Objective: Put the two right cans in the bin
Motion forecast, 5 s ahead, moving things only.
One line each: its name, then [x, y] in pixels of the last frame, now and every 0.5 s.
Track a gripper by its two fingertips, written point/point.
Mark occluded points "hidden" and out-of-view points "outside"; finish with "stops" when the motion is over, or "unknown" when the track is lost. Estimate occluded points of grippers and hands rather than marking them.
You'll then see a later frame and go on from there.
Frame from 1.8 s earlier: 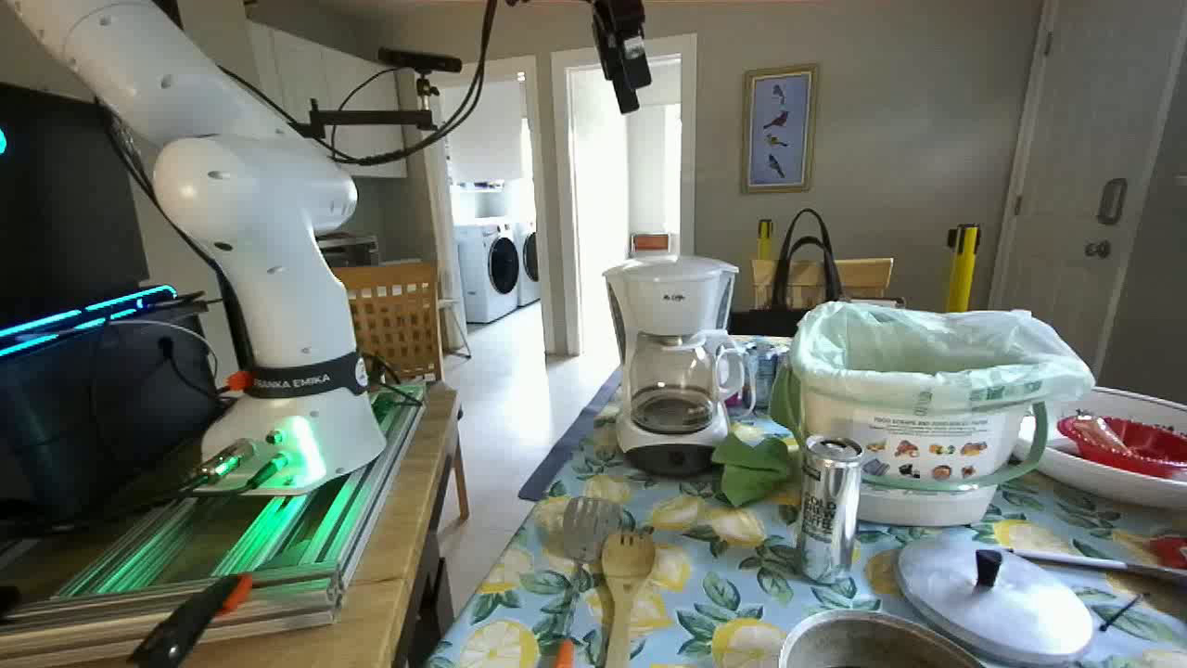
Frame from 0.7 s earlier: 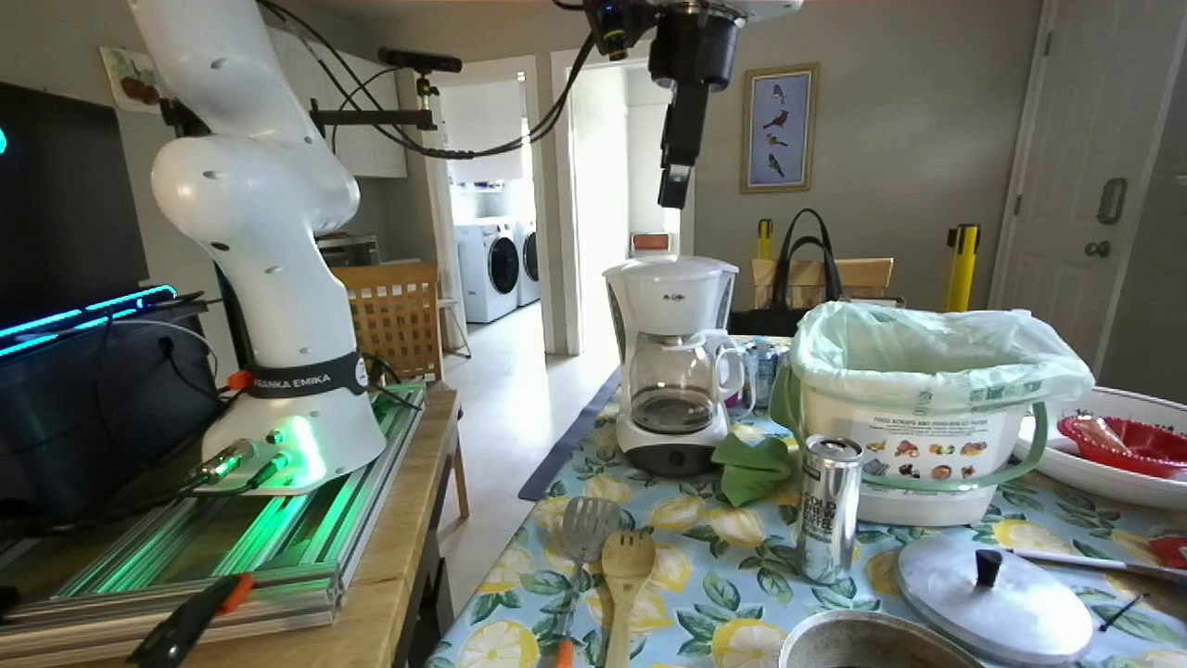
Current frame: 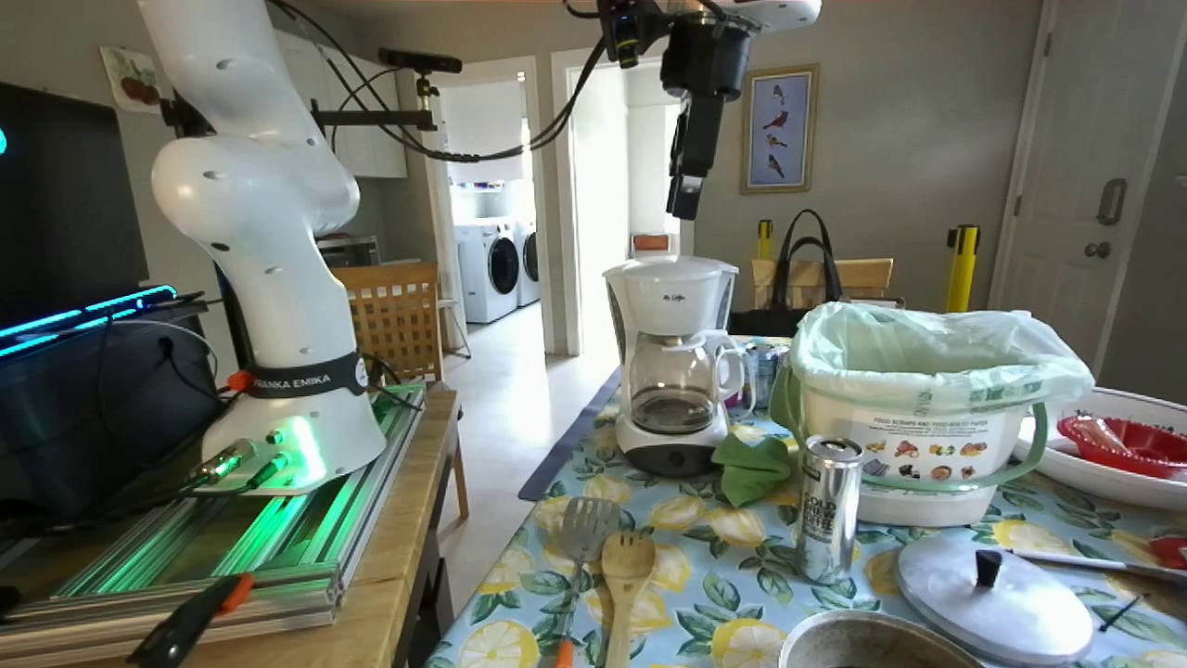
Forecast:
silver cold brew can: [827, 508] [827, 508] [827, 508] [827, 508] [827, 508] [827, 508] [827, 508] [827, 508] [828, 508] [837, 493] [858, 423]
gripper: [683, 218]/[677, 215] [755, 229]/[733, 222] [802, 292]/[761, 277] [806, 296]/[763, 281] [826, 334]/[777, 316] [861, 394]/[799, 372] [870, 430]/[805, 406] [870, 458]/[803, 432] [857, 467]/[812, 448] [866, 458]/[820, 440] [884, 380]/[833, 371]

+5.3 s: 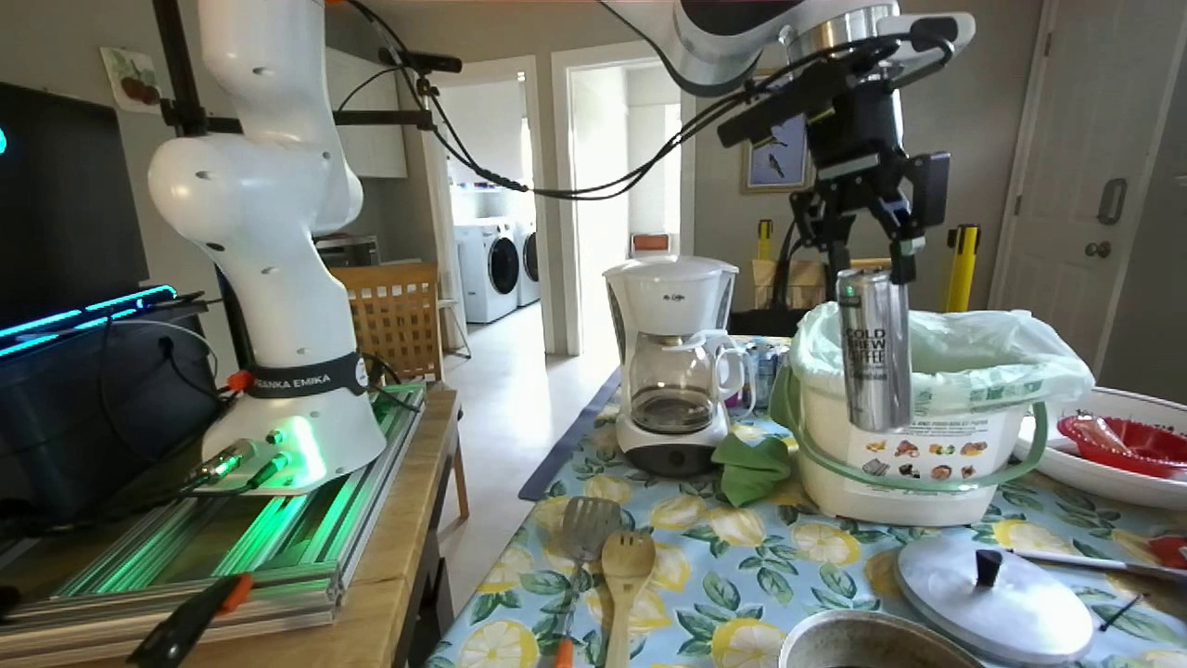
silver cold brew can: [875, 349] [862, 283] [858, 299] [863, 348] [863, 385] [860, 397] [856, 409] stops
gripper: [904, 282]/[848, 287] [886, 209]/[834, 222] [878, 234]/[829, 242] [889, 304]/[840, 306] [899, 345]/[851, 342] [901, 364]/[853, 359] [918, 362]/[848, 355] [943, 345]/[866, 338] [962, 332]/[888, 311] [1025, 351]/[946, 320] [1078, 366]/[985, 334]

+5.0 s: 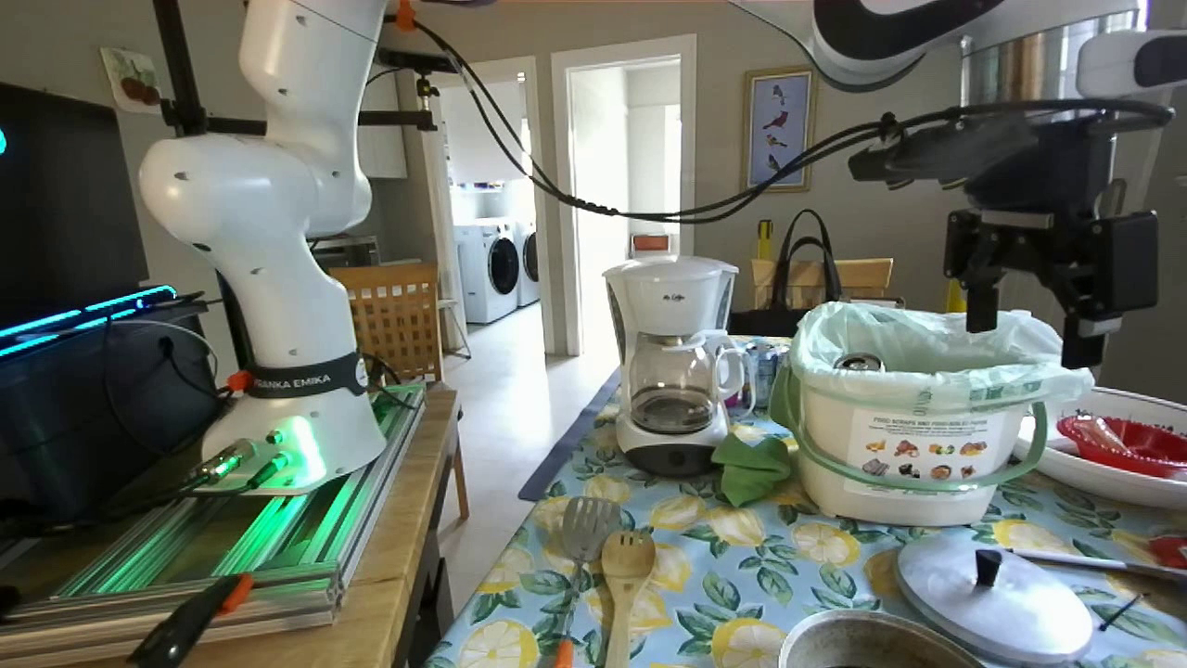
gripper: [1078, 366]/[985, 334] [1075, 378]/[999, 341] [1171, 433]/[1087, 385] outside/[1158, 445] outside outside outside outside outside outside outside

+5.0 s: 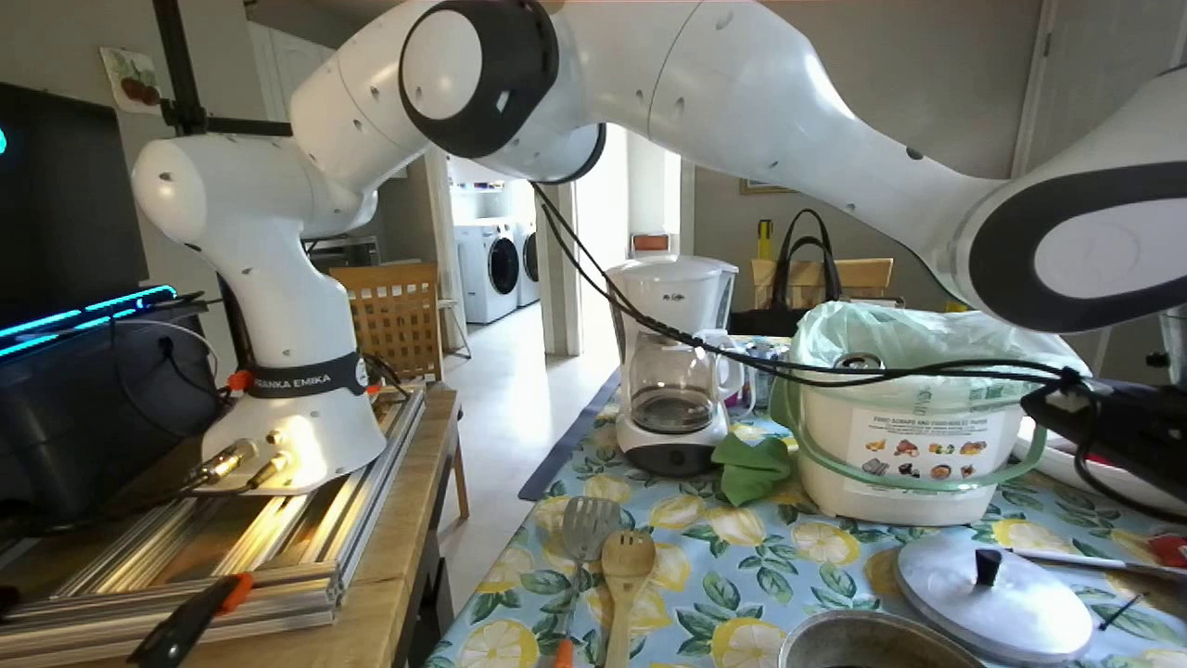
peach Monster energy can: hidden [1185, 653] [1144, 574] [1092, 475] [1039, 386] [991, 333] [961, 305] [936, 296] [925, 308] [930, 338] [932, 367]
gripper: outside outside outside/[1147, 504] [1147, 419]/[1076, 399] [1084, 321]/[1018, 315] [1023, 275]/[962, 274] [999, 250]/[941, 251] [968, 246]/[914, 246] [958, 263]/[905, 261] [960, 295]/[908, 291] [969, 331]/[918, 323]

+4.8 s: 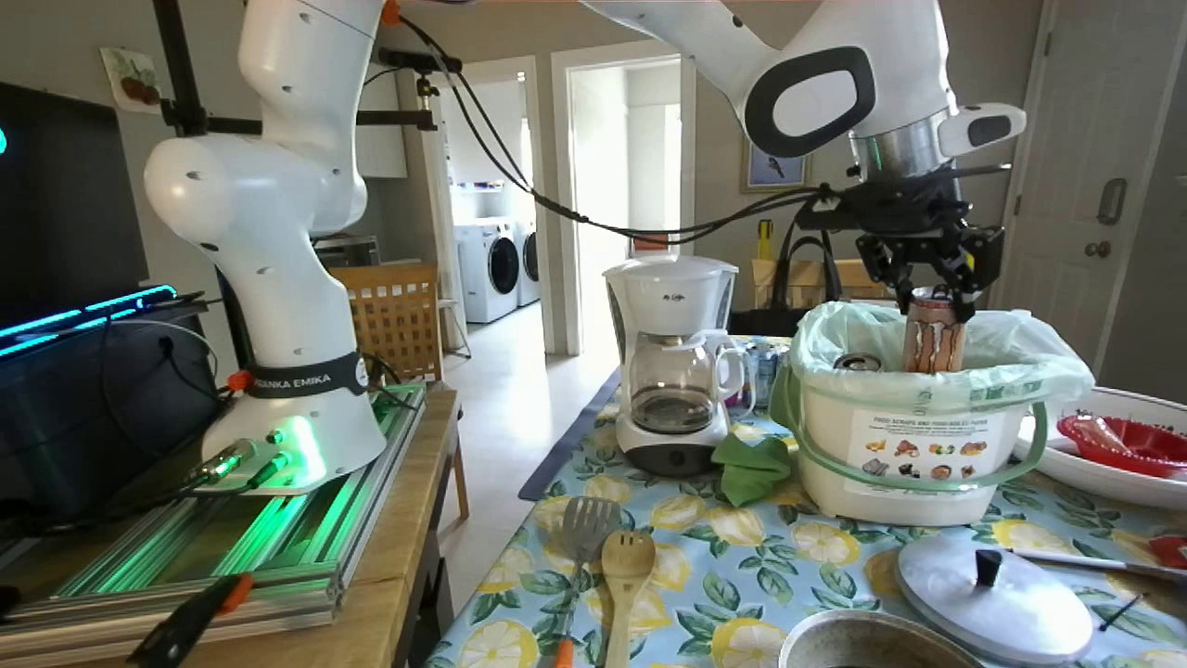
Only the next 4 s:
peach Monster energy can: [931, 358] [933, 381] [934, 402] [928, 407] [926, 410] [915, 409] stops
gripper: [963, 320]/[912, 313] [975, 347]/[923, 338] [975, 371]/[923, 360] [981, 374]/[915, 361] [990, 370]/[910, 353] [987, 351]/[908, 331] [956, 342]/[879, 322] [934, 335]/[855, 315] [915, 326]/[835, 306]

